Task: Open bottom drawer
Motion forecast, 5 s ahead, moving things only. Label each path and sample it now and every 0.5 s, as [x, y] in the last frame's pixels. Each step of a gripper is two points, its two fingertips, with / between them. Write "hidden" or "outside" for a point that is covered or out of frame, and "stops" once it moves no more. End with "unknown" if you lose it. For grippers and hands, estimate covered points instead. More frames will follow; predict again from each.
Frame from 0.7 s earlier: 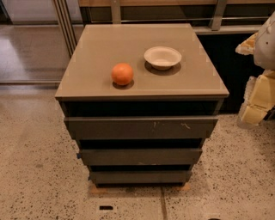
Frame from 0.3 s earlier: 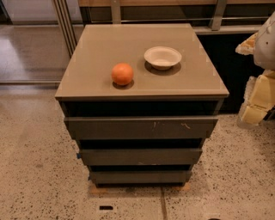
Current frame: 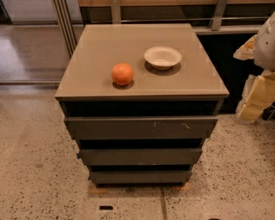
robot gripper: [234, 56]/[240, 121] [210, 114]/[211, 134] [196, 140]/[196, 145] [187, 151]/[188, 155] [174, 172]/[175, 175] [164, 181]/[166, 184] [160, 186]/[161, 189] [160, 191]/[161, 194] [160, 193]/[161, 197] [160, 194]/[161, 198] [162, 186]/[160, 203]

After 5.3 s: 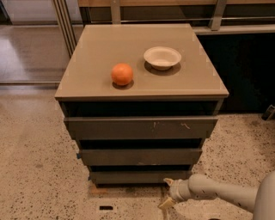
dark gray drawer: [140, 174] [140, 174] [140, 174] [140, 174] [140, 174] [140, 174] [140, 175] [140, 176] [140, 177] [140, 177] [141, 183]
robot gripper: [164, 180]/[159, 208] [165, 171]/[159, 209] [163, 169]/[157, 205] [161, 167]/[156, 201] [159, 167]/[155, 200] [157, 167]/[153, 198] [157, 168]/[153, 199] [157, 169]/[153, 201] [156, 170]/[153, 202] [157, 171]/[153, 205] [158, 179]/[156, 213]

